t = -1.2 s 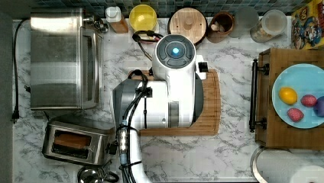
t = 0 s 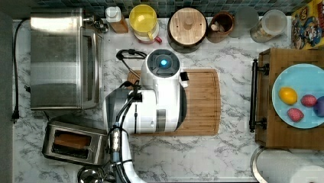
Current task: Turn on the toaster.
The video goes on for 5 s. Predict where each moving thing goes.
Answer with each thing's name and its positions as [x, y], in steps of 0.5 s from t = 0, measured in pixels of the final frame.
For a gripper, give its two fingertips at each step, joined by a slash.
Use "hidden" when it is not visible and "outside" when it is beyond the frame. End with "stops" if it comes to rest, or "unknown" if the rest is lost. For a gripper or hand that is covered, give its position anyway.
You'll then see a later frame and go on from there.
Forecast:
gripper: [152, 98]/[148, 96] [139, 111]/[135, 110] [133, 125]/[128, 124] [125, 132]/[120, 131] [121, 145]/[117, 145] [116, 149]/[112, 150] [116, 148]/[112, 148] [119, 145]/[114, 145] [114, 149]/[109, 149] [116, 148]/[111, 147] [119, 144]/[115, 143]

